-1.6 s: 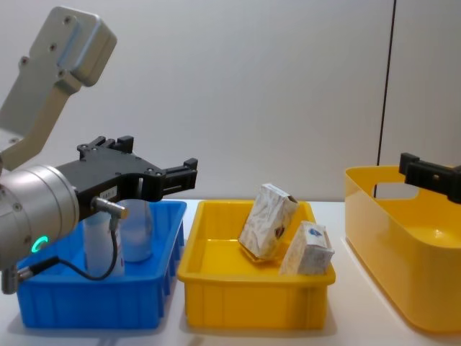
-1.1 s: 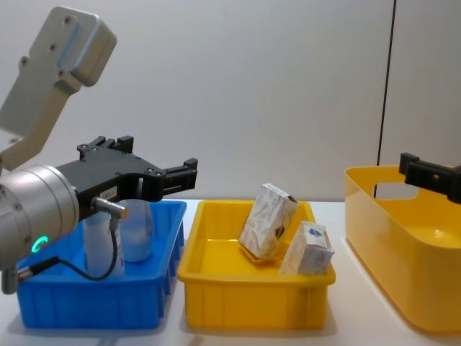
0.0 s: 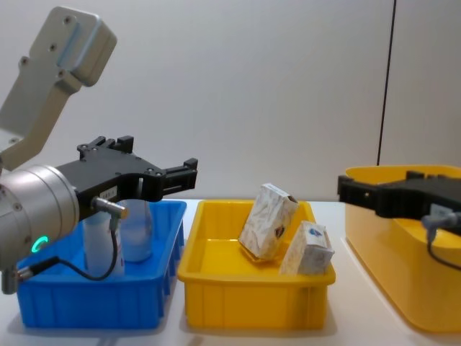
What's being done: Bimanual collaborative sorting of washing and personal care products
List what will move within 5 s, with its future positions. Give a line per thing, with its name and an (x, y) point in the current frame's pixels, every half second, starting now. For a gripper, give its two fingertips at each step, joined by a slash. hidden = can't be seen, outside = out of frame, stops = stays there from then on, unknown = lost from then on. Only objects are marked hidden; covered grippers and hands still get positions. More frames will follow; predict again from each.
white patterned soap box: (305, 258) (305, 258) (305, 258) (305, 258) (303, 258) (296, 257) (289, 247) (288, 229) (324, 175) (391, 145) (433, 153)
right gripper: (342, 185)/(412, 179) (314, 209)/(378, 204) (285, 232)/(344, 230) (274, 241)/(329, 238) (266, 242)/(318, 239) (260, 245)/(310, 241) (268, 236)/(301, 234) (272, 216)/(302, 214) (307, 160)/(337, 159) (373, 131)/(404, 129) (414, 139)/(445, 136)

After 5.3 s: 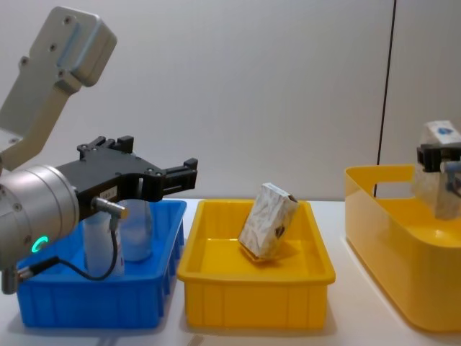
white patterned soap box: (439, 169) (430, 221) (425, 252) stops
blue and white cleanser tube: (102, 223) (102, 223) (102, 223) (102, 223) (102, 223) (102, 223) (102, 223) (99, 223) (99, 219) (120, 196) (159, 143)
left gripper: (128, 143)/(192, 167) (128, 143)/(192, 167) (119, 142)/(185, 167) (101, 147)/(168, 170) (85, 162)/(151, 179) (74, 178)/(139, 191) (75, 195)/(130, 207) (84, 207)/(117, 215) (97, 207)/(113, 211) (118, 178)/(131, 182) (156, 125)/(170, 128)
right gripper: (421, 154)/(452, 152) (410, 161)/(457, 157) (402, 163)/(460, 158) (399, 160)/(458, 155) stops

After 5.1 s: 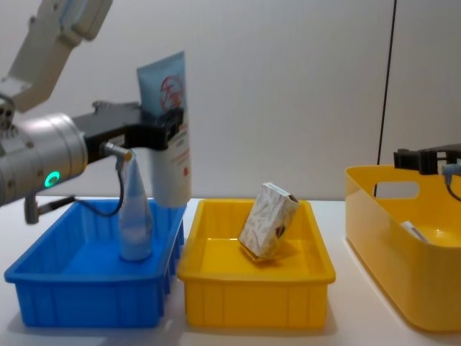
blue and white cleanser tube: (167, 131) (222, 88) (263, 91) (285, 108) (292, 115) (294, 117) (295, 118) (296, 123) (296, 137) (289, 143) (313, 137)
left gripper: (164, 113)/(179, 117) (221, 70)/(235, 73) (261, 72)/(275, 75) (283, 89)/(297, 92) (291, 96)/(305, 98) (293, 98)/(307, 100) (294, 98)/(308, 101) (293, 98)/(309, 101) (290, 97)/(311, 102) (279, 94)/(322, 103) (272, 92)/(328, 104)
right gripper: (398, 159)/(457, 154) (395, 160)/(457, 153) (375, 167)/(439, 153) (349, 178)/(409, 156) (334, 188)/(388, 161) (320, 192)/(371, 161) (298, 193)/(347, 161) (283, 195)/(328, 166) (276, 193)/(313, 171) (277, 186)/(305, 171) (302, 169)/(327, 159)

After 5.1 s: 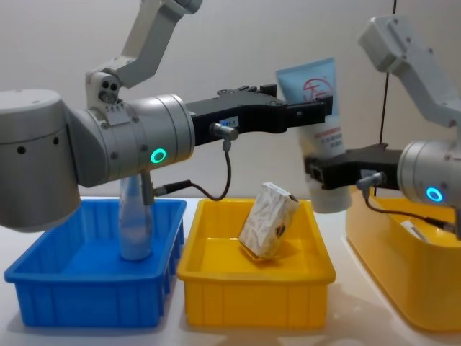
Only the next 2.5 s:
blue and white cleanser tube: (319, 136) (366, 115) (418, 107) (457, 133) (460, 175) (450, 235)
right gripper: (308, 165)/(333, 156) (355, 144)/(381, 140) (404, 137)/(431, 134) (440, 157)/(460, 153) (458, 180)/(460, 173) (447, 189)/(460, 177)

